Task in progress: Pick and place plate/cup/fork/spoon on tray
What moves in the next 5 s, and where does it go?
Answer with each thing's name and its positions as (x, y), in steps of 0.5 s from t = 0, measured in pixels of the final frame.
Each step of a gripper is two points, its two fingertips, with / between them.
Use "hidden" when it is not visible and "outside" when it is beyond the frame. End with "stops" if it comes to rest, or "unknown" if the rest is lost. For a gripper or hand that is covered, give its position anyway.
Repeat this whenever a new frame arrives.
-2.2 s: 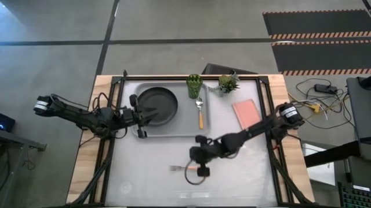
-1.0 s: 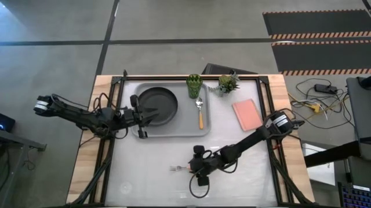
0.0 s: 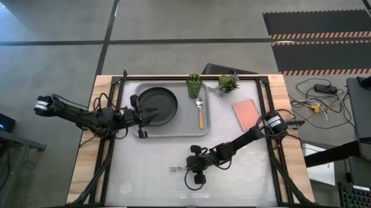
fork with orange handle: (186, 169) (188, 149) (189, 129) (190, 117) (189, 116) stops
robot's right gripper: (186, 170)/(186, 169) (185, 156)/(185, 155) (188, 121)/(189, 120) (188, 113)/(189, 113) (183, 114)/(184, 114) (185, 109)/(186, 109) (186, 112)/(187, 112) (185, 113)/(188, 113) (182, 113)/(188, 112) (186, 120)/(188, 118) (191, 123)/(191, 123)

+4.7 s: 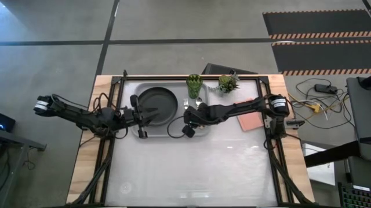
robot's right gripper: (189, 120)/(189, 120) (191, 124)/(191, 124) (190, 123)/(190, 123) (200, 112)/(200, 112) (201, 110)/(201, 110) (199, 111)/(199, 111) (201, 106)/(201, 106) (199, 106)/(199, 106) (197, 107)/(197, 107) stops

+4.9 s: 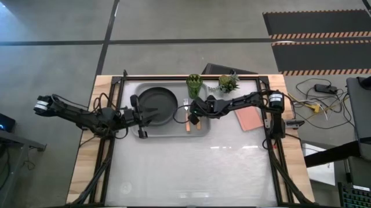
robot's left gripper: (157, 109)/(158, 113) (157, 109)/(158, 113) (157, 109)/(158, 113) (157, 109)/(158, 113) (157, 109)/(158, 113) (157, 109)/(158, 113) (157, 109)/(158, 113) (154, 111)/(155, 115) (146, 125)/(146, 127) (143, 127)/(143, 127) (145, 129)/(145, 129)
robot's right gripper: (197, 108)/(197, 108) (194, 108)/(194, 108) (199, 105)/(199, 105) (198, 107)/(198, 107) (196, 106)/(196, 106) (198, 118)/(198, 118) (197, 118)/(197, 118) (187, 130)/(187, 130) (202, 135)/(202, 135) (218, 124)/(218, 124) (229, 122)/(229, 122)

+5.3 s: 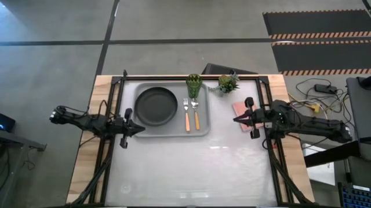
robot's left gripper: (145, 130)/(145, 130) (147, 130)/(147, 130) (148, 132)/(148, 132) (149, 133)/(149, 133) (149, 134)/(149, 134) stops

